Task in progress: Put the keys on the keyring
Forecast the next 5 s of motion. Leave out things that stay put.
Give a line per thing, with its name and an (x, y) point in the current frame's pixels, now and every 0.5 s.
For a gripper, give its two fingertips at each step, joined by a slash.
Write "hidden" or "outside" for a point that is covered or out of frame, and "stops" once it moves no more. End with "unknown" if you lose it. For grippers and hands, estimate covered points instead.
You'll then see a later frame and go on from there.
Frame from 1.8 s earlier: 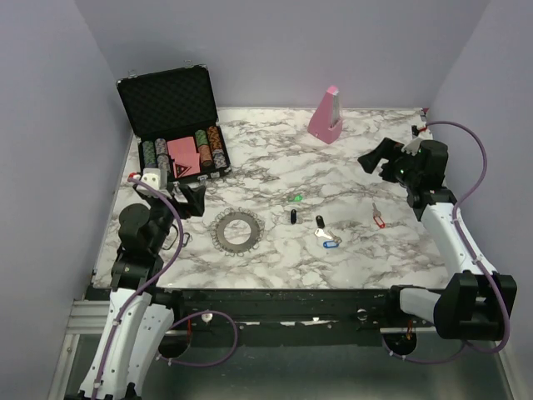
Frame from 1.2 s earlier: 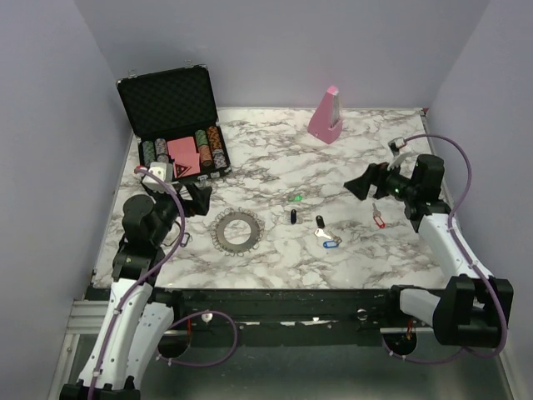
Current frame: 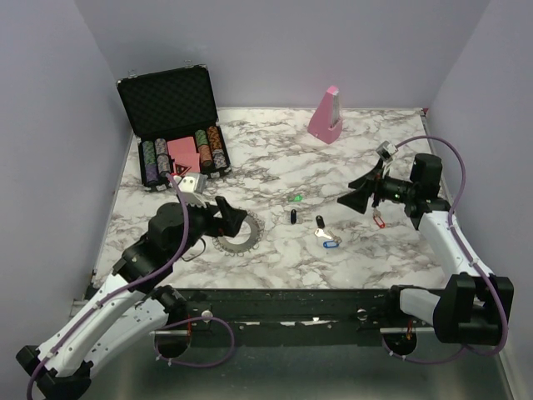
robot's left gripper: (221, 207)/(246, 211) (234, 213)/(258, 215) (246, 217)/(269, 220) (245, 211)/(267, 215) (276, 208)/(291, 207) (286, 208)/(300, 209) (289, 208)/(300, 209) (290, 214)/(296, 215) (293, 212)/(296, 212) stops
robot's right gripper: (339, 197)/(350, 185) (340, 197)/(351, 184) (340, 197)/(352, 184) (339, 203)/(350, 188) (338, 207)/(348, 192) (338, 207)/(348, 192) (338, 207)/(348, 192) (338, 207)/(347, 192) (338, 207)/(347, 192) (338, 207)/(347, 193) (337, 216)/(343, 198)

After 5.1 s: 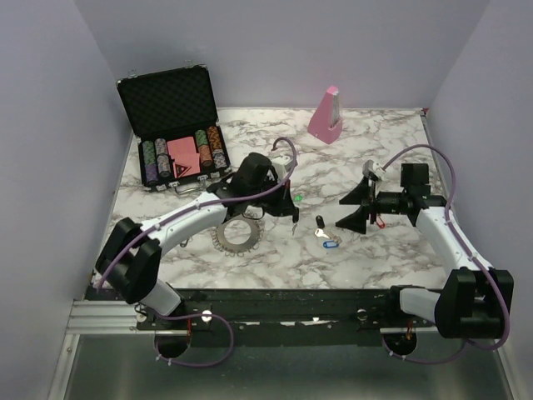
black-headed key: (296, 217) (303, 227) (304, 215) (301, 217) (302, 217) (302, 216) (302, 217) (301, 217) (305, 225) (306, 239) (311, 255)
robot's left gripper: (297, 212)/(297, 212) (303, 222)/(303, 222) (302, 210)/(302, 210) (297, 212)/(297, 212) (299, 212)/(299, 212) (299, 210)/(299, 210) (298, 211)/(298, 211) (298, 210)/(298, 210) (290, 221)/(294, 217) (286, 222)/(292, 229) (297, 247)/(300, 261)
robot's right gripper: (336, 223)/(339, 202) (322, 231)/(318, 214) (317, 224)/(317, 214) (312, 223)/(312, 217) (309, 225)/(309, 220) (307, 224)/(307, 224) (307, 223)/(307, 223) (307, 222)/(307, 222) (308, 221)/(308, 221) (310, 233)/(310, 233) (314, 250)/(314, 250)

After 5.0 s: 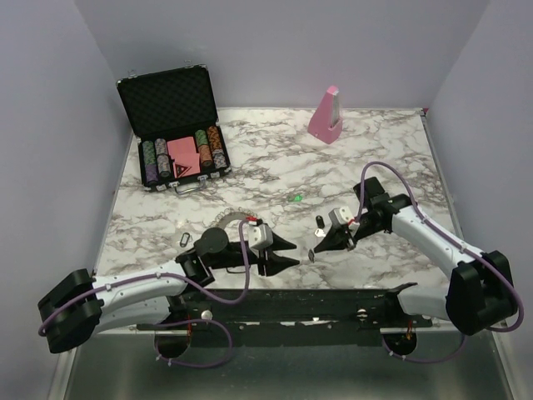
robot's left gripper: (297, 247)/(300, 261) (310, 247)/(312, 258) (315, 249)/(316, 255) (317, 251)/(317, 254) (317, 253)/(317, 253) (313, 248)/(313, 248) stops
robot's right gripper: (314, 250)/(314, 250) (315, 253)/(315, 253) (315, 253)/(315, 253) (316, 253)/(316, 253) (316, 252)/(316, 252) (316, 252)/(315, 248) (315, 247)/(313, 243) (313, 242)/(312, 238) (313, 244)/(312, 240) stops

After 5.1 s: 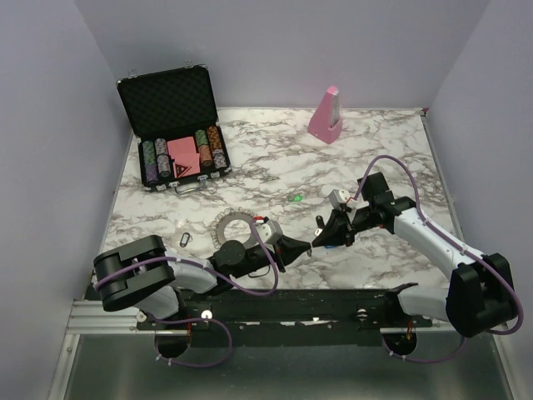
black-headed key: (309, 251) (311, 244) (322, 239) (324, 243) (325, 245) (327, 247) (329, 250) (331, 251) (328, 250) (324, 248) (318, 248)
robot's left gripper: (312, 245)/(312, 245) (289, 236)/(300, 253) (275, 225)/(291, 250) (304, 229)/(314, 254) (321, 234)/(326, 249) (329, 239)/(332, 248) (326, 243)/(328, 247) (327, 244)/(328, 245) (326, 241)/(327, 243) (328, 242)/(328, 242) (319, 243)/(319, 243)
robot's right gripper: (313, 243)/(313, 243) (316, 239)/(316, 239) (328, 233)/(328, 233) (331, 240)/(331, 240) (330, 240)/(330, 240) (330, 240)/(330, 240) (329, 240)/(329, 240) (329, 240)/(329, 240) (329, 240)/(329, 240) (329, 240)/(329, 240) (328, 243)/(325, 237)

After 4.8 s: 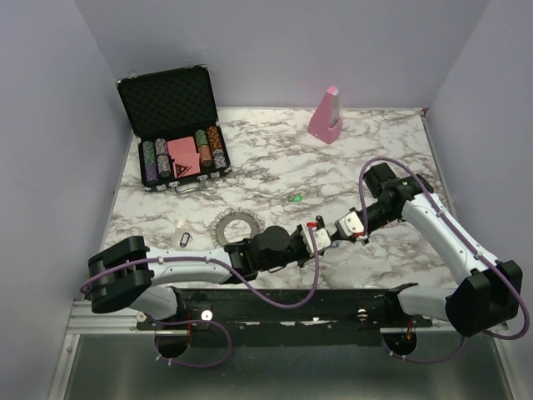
black-headed key: (323, 248) (311, 248) (312, 246) (314, 246) (314, 247) (320, 240) (322, 242) stops
robot's left gripper: (327, 241)/(327, 241) (311, 245)/(311, 245) (316, 242)/(316, 242) (316, 242)/(316, 242) (316, 242)/(316, 242) (301, 236)/(308, 252) (297, 230)/(309, 258) (319, 234)/(324, 247) (327, 242)/(329, 247) (327, 240)/(329, 245) (325, 237)/(328, 244)
robot's right gripper: (329, 240)/(329, 240) (322, 247)/(319, 240) (318, 243)/(315, 238) (317, 242)/(316, 239) (316, 240)/(316, 240) (321, 237)/(321, 237) (328, 237)/(328, 237) stops

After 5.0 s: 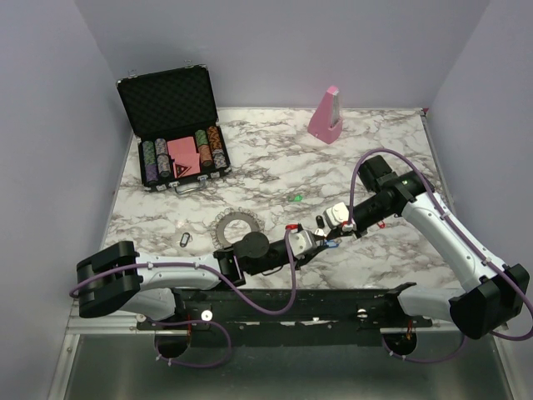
black-headed key: (323, 245) (322, 245) (322, 244) (321, 244) (320, 245) (314, 244) stops
robot's left gripper: (325, 237)/(328, 244) (319, 234)/(324, 244) (320, 234)/(324, 243) (324, 240)/(325, 243) (325, 242)/(325, 242) (314, 242)/(314, 242) (315, 239)/(315, 239) (315, 239)/(315, 239) (315, 239)/(315, 239) (315, 239)/(315, 239) (302, 228)/(315, 252)
robot's right gripper: (327, 239)/(327, 239) (327, 239)/(327, 239) (326, 239)/(326, 239) (326, 239)/(326, 239) (326, 241)/(325, 240) (321, 246)/(319, 242) (319, 244)/(317, 239) (316, 239)/(315, 236) (317, 240)/(315, 237) (316, 238)/(316, 238) (321, 236)/(321, 236)

